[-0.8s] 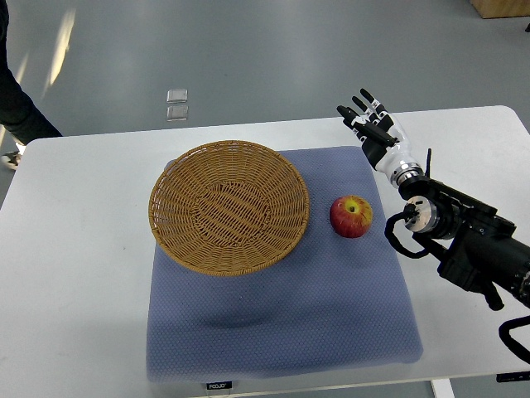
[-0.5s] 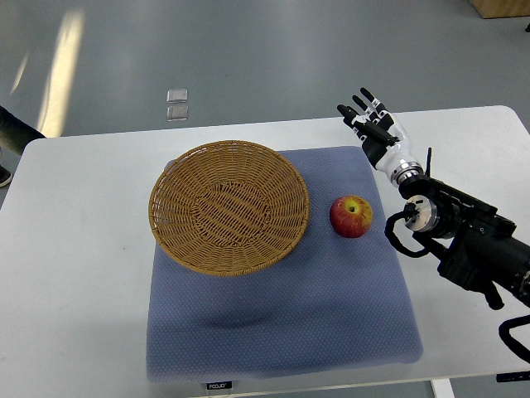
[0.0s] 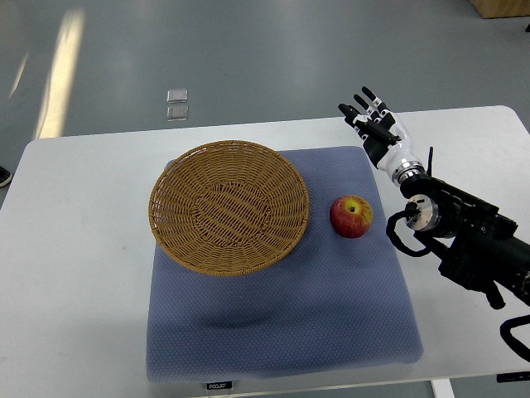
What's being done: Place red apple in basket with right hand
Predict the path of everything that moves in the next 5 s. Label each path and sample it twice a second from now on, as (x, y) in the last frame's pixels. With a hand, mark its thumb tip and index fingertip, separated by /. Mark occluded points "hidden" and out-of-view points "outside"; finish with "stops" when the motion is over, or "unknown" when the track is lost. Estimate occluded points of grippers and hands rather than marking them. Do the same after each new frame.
black and white robot hand: (340, 106)/(364, 88) (349, 106)/(373, 89) (344, 100)/(368, 79) (326, 90)/(338, 41) (328, 130)/(308, 77) (355, 185)/(306, 144) (382, 210)/(329, 176) (379, 227)/(327, 194) (376, 235)/(325, 202) (368, 234)/(323, 209) (363, 231)/(324, 210)

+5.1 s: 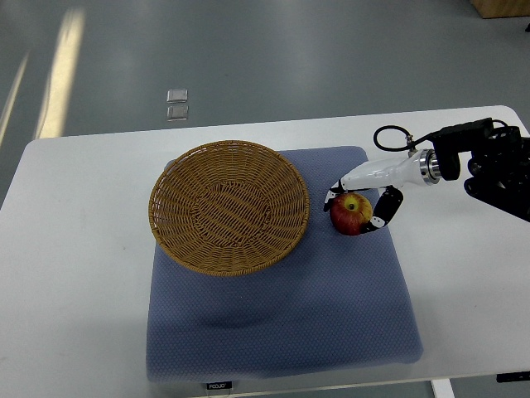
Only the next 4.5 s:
red apple: (351, 214) (352, 175) (300, 150) (243, 176) (231, 203) (223, 215) (218, 220) (231, 213) stops
black and white robot hand: (363, 231)/(325, 210) (363, 193)/(325, 170) (311, 169)/(272, 145) (256, 196)/(214, 172) (243, 222)/(202, 199) (246, 223)/(202, 195) (250, 177)/(207, 131) (265, 102)/(251, 40) (298, 68)/(315, 23) (336, 51)/(362, 33)

